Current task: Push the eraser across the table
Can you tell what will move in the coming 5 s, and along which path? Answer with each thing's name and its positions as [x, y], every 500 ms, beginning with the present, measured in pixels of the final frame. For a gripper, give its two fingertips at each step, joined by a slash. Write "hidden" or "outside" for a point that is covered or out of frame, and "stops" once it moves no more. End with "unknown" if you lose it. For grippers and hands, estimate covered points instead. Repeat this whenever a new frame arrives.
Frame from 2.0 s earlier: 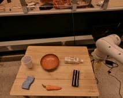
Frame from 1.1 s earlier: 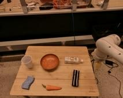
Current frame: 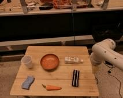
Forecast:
robot's right gripper: [93, 73]/[89, 59] [92, 75]/[87, 62] [90, 77]/[85, 63] [89, 78]/[83, 64] [88, 79]/[81, 65] [88, 79]/[80, 66] [87, 80]/[79, 67] [86, 80]/[78, 67] [86, 80]/[77, 68] [86, 81]/[77, 68] [86, 81]/[76, 69]

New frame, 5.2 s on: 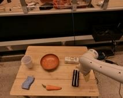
robot's right gripper: [86, 82]/[76, 70] [85, 82]/[76, 71] [85, 83]/[75, 72] [85, 84]/[75, 72] [86, 85]/[75, 73] [86, 85]/[75, 74] [86, 86]/[75, 74] [84, 84]/[77, 77] [82, 83]/[80, 81] [80, 84]/[79, 83] [79, 83]/[78, 83]

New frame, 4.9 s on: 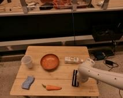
black and white striped eraser: [76, 78] [76, 78] [75, 77] [75, 77] [74, 77] [73, 77] [73, 77] [72, 77] [71, 77] [70, 77] [70, 77]
robot's right gripper: [79, 84]/[78, 83] [78, 83]/[77, 82] [77, 83]/[76, 82] [76, 82]/[76, 82] [76, 82]/[75, 82] [75, 82]/[74, 82] [74, 82]/[73, 82] [73, 82]/[72, 82] [72, 82]/[71, 82] [71, 82]/[71, 82] [71, 82]/[70, 82]

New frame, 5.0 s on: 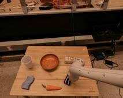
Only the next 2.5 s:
black and white striped eraser: [70, 77] [69, 77] [68, 77] [68, 77] [67, 77] [66, 77]
robot's right gripper: [71, 82]/[70, 82] [70, 82]/[69, 82] [69, 82]/[69, 82] [69, 82]/[68, 82] [68, 82]/[67, 82] [67, 83]/[66, 82]

